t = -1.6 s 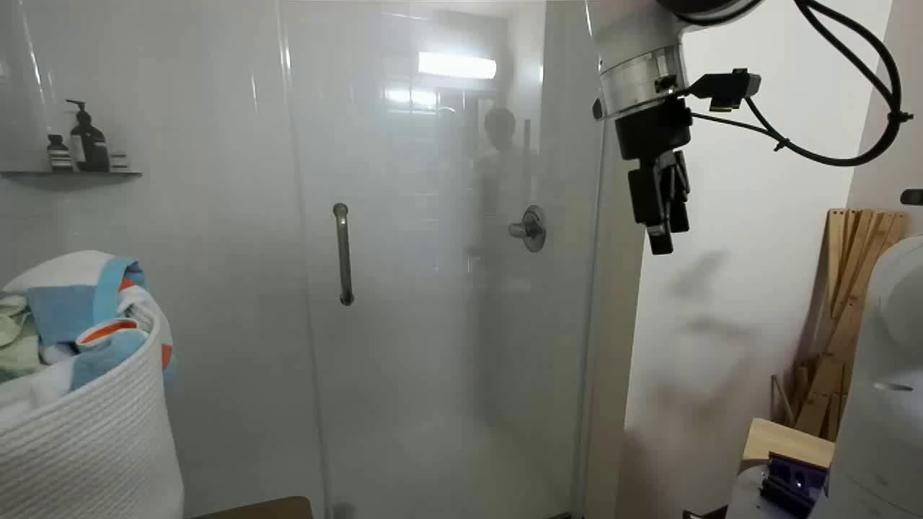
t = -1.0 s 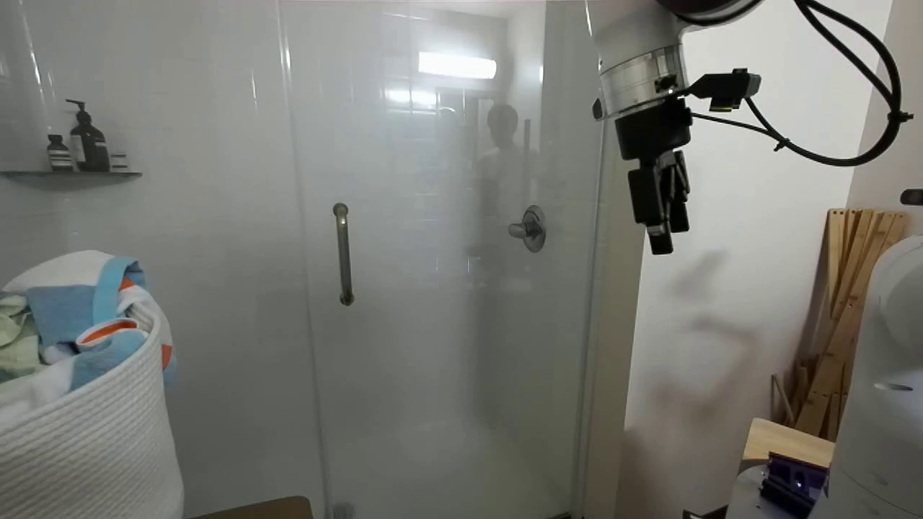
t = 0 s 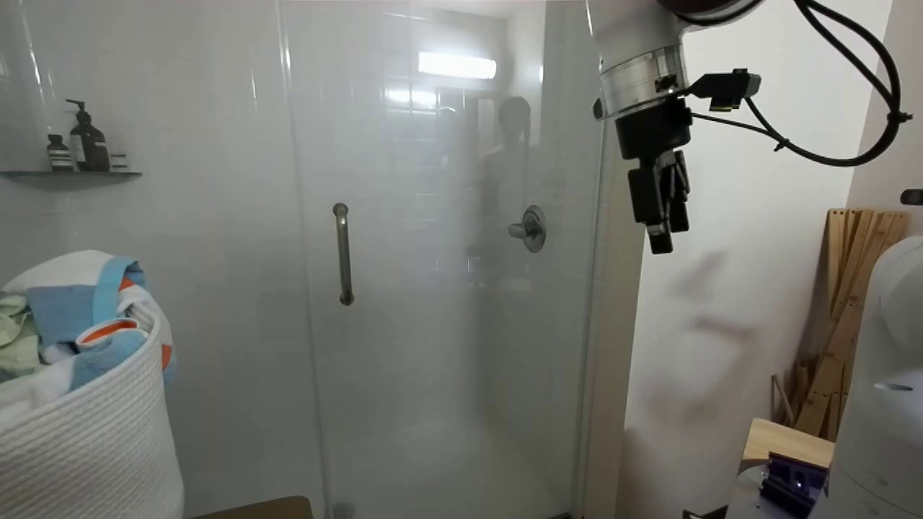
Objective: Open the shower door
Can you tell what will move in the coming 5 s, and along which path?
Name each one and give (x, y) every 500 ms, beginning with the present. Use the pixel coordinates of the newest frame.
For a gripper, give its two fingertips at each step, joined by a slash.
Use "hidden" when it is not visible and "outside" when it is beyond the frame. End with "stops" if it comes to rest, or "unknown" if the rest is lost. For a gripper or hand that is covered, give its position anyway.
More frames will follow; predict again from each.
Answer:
gripper: (681, 231)/(663, 252) (642, 211)/(624, 232) (553, 230)/(530, 245) (540, 237)/(517, 252) (522, 231)/(498, 244) (434, 239)/(411, 250) (385, 231)/(362, 236) (406, 238)/(387, 240) (404, 240)/(385, 241) (402, 240)/(382, 239) (396, 247)/(378, 242)

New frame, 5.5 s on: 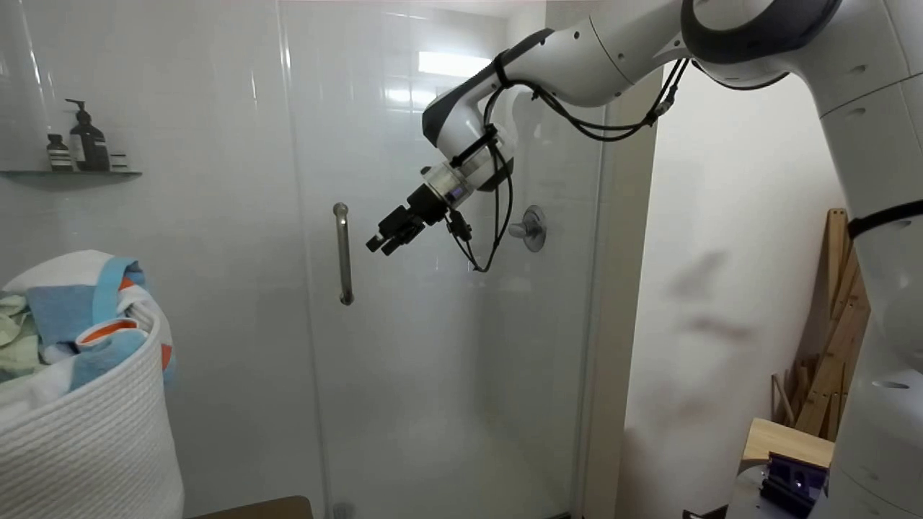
gripper: (385, 253)/(370, 249) (367, 256)/(355, 257) (359, 257)/(348, 261) (352, 261)/(342, 266) (351, 261)/(340, 266) (344, 258)/(330, 265) (336, 270)/(324, 274) (330, 270)/(320, 268) stops

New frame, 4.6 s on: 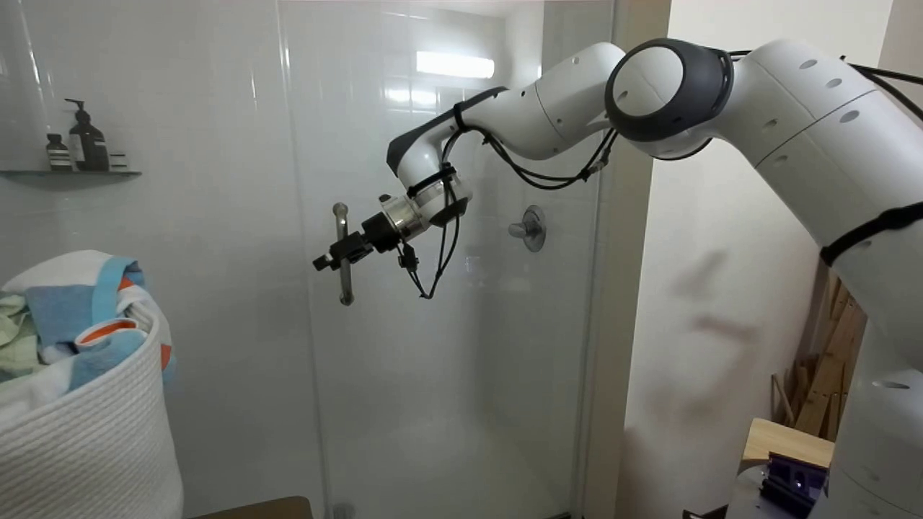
glass shower door: (448, 252) (448, 252) (449, 252) (450, 254) (452, 254) (453, 255) (455, 255) (459, 257) (470, 258) stops
gripper: (328, 270)/(317, 267) (328, 271)/(317, 268) (326, 273)/(315, 267) (334, 283)/(328, 274) (347, 291)/(345, 281) (348, 291)/(347, 281) (349, 292)/(347, 283) (357, 296)/(358, 287) (386, 311)/(388, 304) (421, 287)/(417, 288) (439, 260)/(426, 268)

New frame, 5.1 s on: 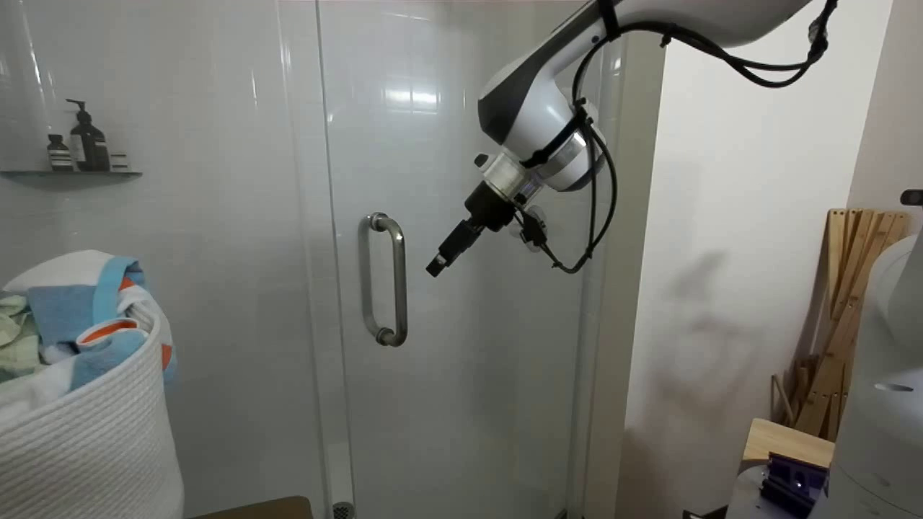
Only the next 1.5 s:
gripper: (443, 264)/(430, 272) (507, 304)/(490, 317) (534, 248)/(509, 262) (548, 196)/(520, 207)

